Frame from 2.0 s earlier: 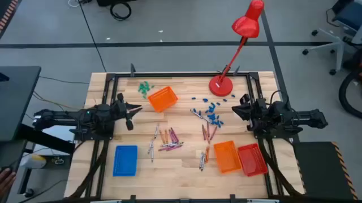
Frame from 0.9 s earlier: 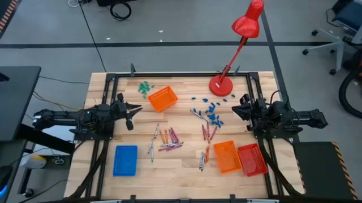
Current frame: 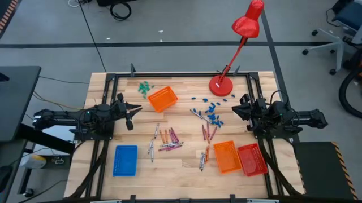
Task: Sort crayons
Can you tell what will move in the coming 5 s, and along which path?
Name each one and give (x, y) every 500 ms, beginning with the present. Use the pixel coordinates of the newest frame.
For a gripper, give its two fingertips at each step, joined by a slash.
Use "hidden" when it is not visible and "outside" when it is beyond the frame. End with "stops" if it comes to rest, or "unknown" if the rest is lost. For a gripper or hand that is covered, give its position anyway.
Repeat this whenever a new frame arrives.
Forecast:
robot's left gripper: (142, 106)/(143, 108) (142, 106)/(143, 108) (142, 106)/(143, 108) (132, 91)/(133, 93) (129, 88)/(129, 89) (138, 86)/(138, 86) (152, 92)/(153, 93) (156, 119)/(157, 120) (153, 121)/(157, 124) (154, 124)/(159, 126) (154, 128)/(159, 129)
robot's right gripper: (232, 108)/(232, 107) (232, 108)/(232, 107) (231, 107)/(231, 106) (249, 79)/(250, 79) (256, 76)/(256, 75) (242, 79)/(242, 79) (222, 83)/(222, 83) (213, 98)/(213, 98) (213, 95)/(213, 94) (212, 98)/(212, 98) (214, 94)/(214, 94)

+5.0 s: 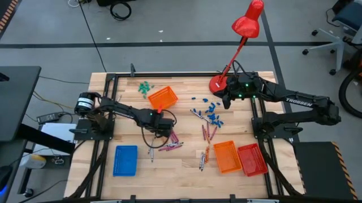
robot's left gripper: (155, 128)/(160, 129) (155, 128)/(159, 130) (154, 130)/(158, 132) (156, 132)/(156, 132) (162, 129)/(163, 129) (169, 107)/(170, 108) (163, 93)/(163, 94) (162, 93)/(165, 96) (172, 105)/(173, 109) (176, 117)/(178, 122) (195, 114)/(196, 118)

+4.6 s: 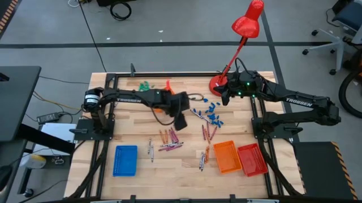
robot's left gripper: (184, 114)/(185, 119) (196, 113)/(197, 117) (199, 108)/(199, 112) (199, 111)/(197, 115) (197, 114)/(195, 118) (195, 116)/(195, 117) (193, 114)/(193, 114) (189, 109)/(189, 110) (173, 95)/(173, 96) (171, 90)/(171, 91) (166, 98)/(166, 98)
robot's right gripper: (213, 89)/(213, 89) (219, 97)/(219, 97) (223, 95)/(223, 95) (223, 96)/(223, 95) (223, 96)/(223, 95) (224, 95)/(224, 95) (224, 93)/(224, 93) stops

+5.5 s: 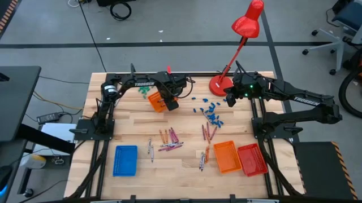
gray crayon: (206, 117) (206, 117) (206, 117) (206, 117) (206, 117) (206, 117) hidden hidden hidden hidden (162, 99)
robot's left gripper: (167, 99)/(168, 101) (176, 93)/(177, 97) (200, 110)/(201, 115) (209, 112)/(208, 116) (205, 115)/(204, 119) (202, 119)/(202, 120) (193, 115)/(193, 115) (181, 104)/(181, 104) (165, 96)/(165, 97) (162, 100)/(164, 103) (177, 97)/(180, 102)
robot's right gripper: (223, 90)/(224, 90) (223, 90)/(223, 89) (220, 92)/(220, 92) (222, 97)/(222, 97) (224, 99)/(224, 99) (224, 99)/(224, 98) (224, 96)/(224, 96) (224, 92)/(224, 92) stops

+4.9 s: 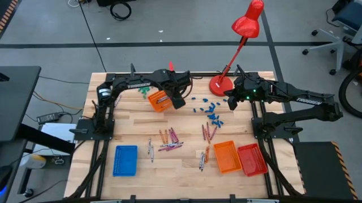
robot's left gripper: (175, 93)/(177, 98) (184, 123)/(185, 128) (195, 139)/(198, 144) (193, 157)/(196, 160) (202, 158)/(205, 160) (200, 156)/(203, 159) (201, 156)/(204, 159) (198, 157)/(200, 160) (194, 160)/(194, 160) (189, 150)/(189, 150) (181, 129)/(181, 129)
robot's right gripper: (224, 93)/(224, 93) (222, 96)/(222, 96) (223, 108)/(224, 108) (224, 110)/(224, 110) (226, 114)/(226, 114) stops

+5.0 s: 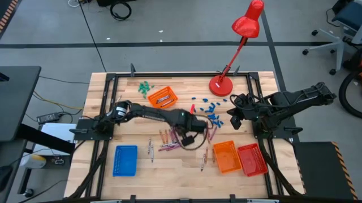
gray crayon: hidden (162, 120) (147, 121) (140, 120) (138, 120) (136, 119) hidden (152, 109) (160, 98) (161, 85) (160, 83)
robot's left gripper: (181, 129)/(181, 129) (172, 102)/(172, 102) (154, 106)/(154, 106) (135, 117)/(137, 119) (134, 120)/(139, 122) (137, 123)/(137, 124) (144, 121)/(144, 121) (154, 112)/(154, 112) (161, 96)/(161, 96) (162, 86)/(162, 86) (162, 84)/(162, 85)

